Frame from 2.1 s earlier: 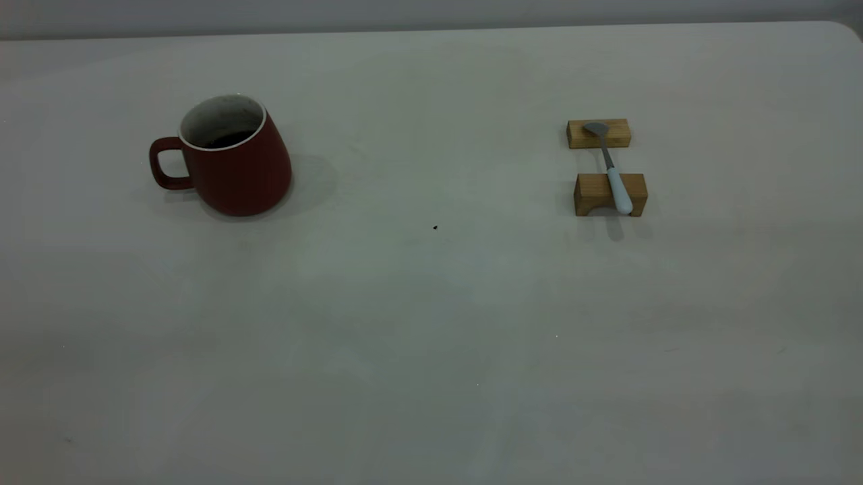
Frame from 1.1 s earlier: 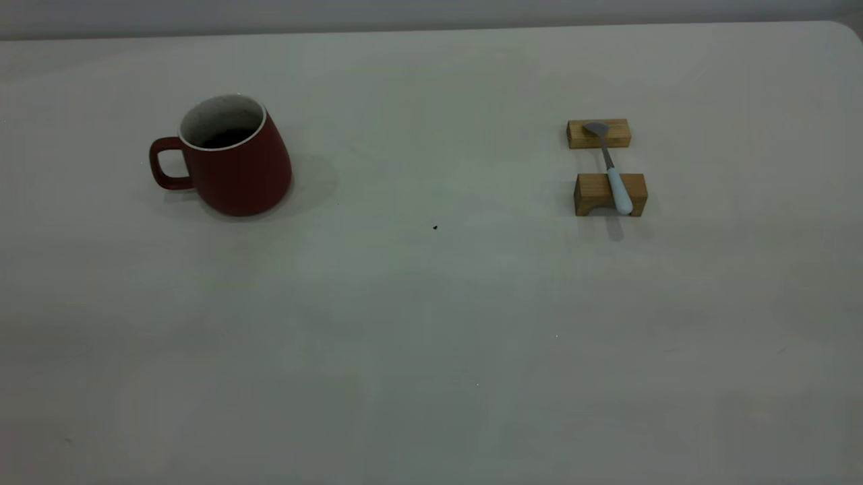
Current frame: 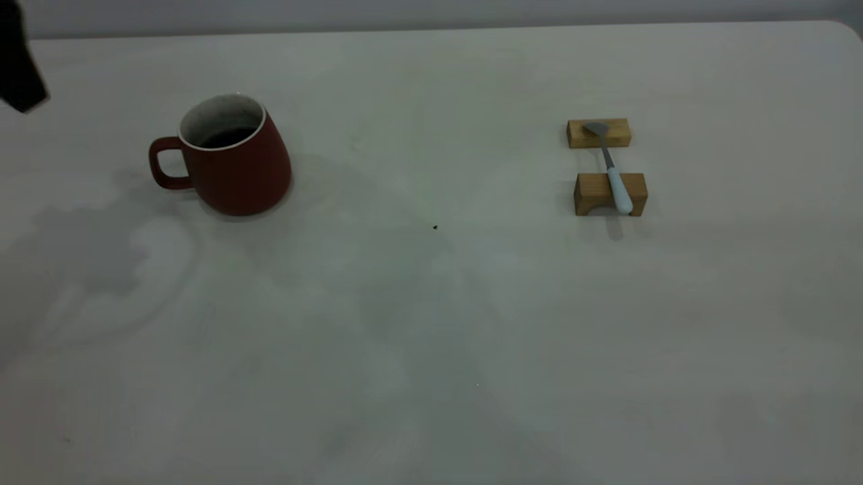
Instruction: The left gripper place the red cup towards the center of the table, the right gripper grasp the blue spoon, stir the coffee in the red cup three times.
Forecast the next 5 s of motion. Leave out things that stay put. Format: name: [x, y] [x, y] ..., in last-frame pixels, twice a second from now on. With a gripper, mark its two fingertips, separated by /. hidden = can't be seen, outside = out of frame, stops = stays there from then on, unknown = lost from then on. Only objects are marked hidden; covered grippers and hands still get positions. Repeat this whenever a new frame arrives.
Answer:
red cup: [229, 155] [232, 154] [236, 153] [240, 152] [332, 171] [372, 176] [387, 178] stops
robot's left gripper: outside/[25, 98] [123, 100]/[143, 137] [162, 124]/[167, 160] [178, 141]/[177, 160] [276, 157]/[275, 172] [336, 155]/[335, 180] [311, 29]/[327, 78] outside outside outside outside

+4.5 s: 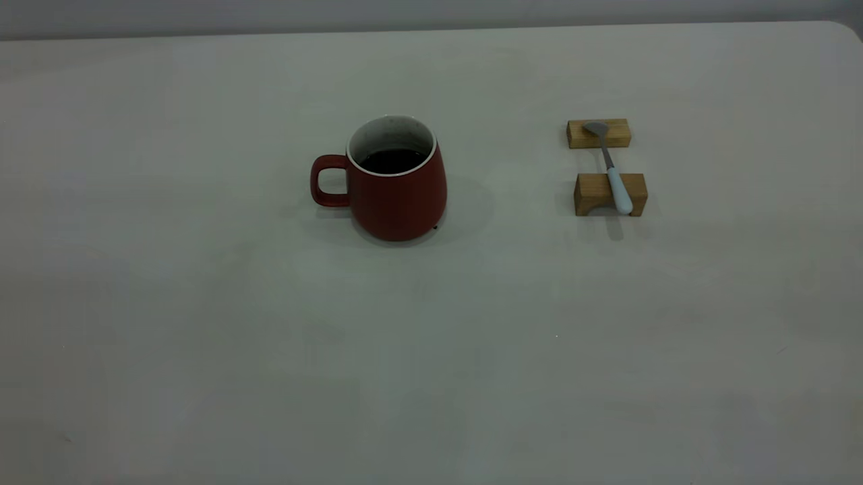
blue-handled spoon: [611, 168] [611, 168] [611, 168] [611, 168] [611, 168] [611, 168] [611, 168] [611, 168] [611, 168] [618, 162] [596, 63]
robot's right gripper: outside outside outside outside outside outside [687, 123]/[762, 123] [626, 171]/[689, 167] [607, 209]/[666, 204] [628, 207]/[643, 205] [556, 49]/[571, 58]

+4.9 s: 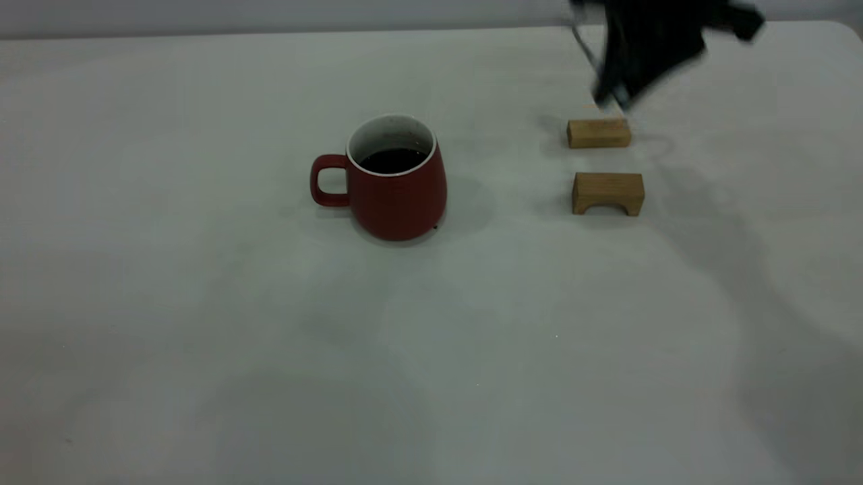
blue-handled spoon: [596, 63] hidden [334, 20] [348, 70] [362, 119] [376, 169] stops
robot's right gripper: [604, 100]/[619, 101] outside outside [347, 48]/[343, 59] [355, 65]/[351, 77] [361, 47]/[365, 99] outside outside outside outside outside

